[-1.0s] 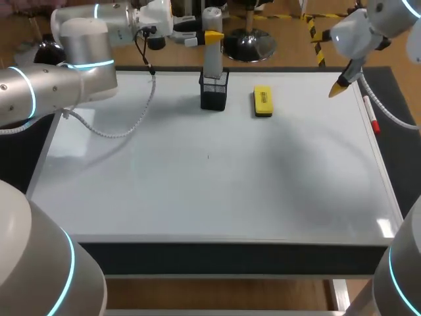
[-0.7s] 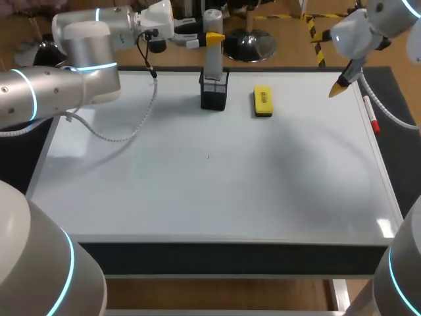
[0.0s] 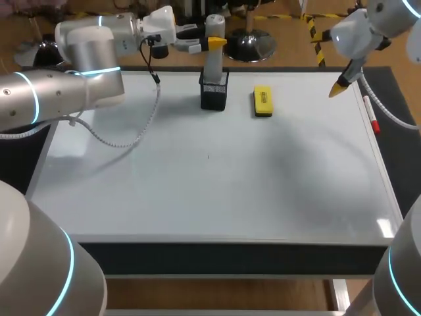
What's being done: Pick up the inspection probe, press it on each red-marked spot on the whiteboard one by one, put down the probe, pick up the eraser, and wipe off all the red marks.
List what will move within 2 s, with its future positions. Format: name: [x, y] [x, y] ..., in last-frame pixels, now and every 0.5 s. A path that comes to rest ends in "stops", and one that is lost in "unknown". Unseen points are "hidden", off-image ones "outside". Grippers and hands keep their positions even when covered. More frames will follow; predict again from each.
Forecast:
grey cylindrical inspection probe: [214, 53] [215, 59] [215, 65] [215, 69] [215, 71]
robot's left gripper: [219, 33] [220, 40] [220, 48] [220, 54] [220, 56]

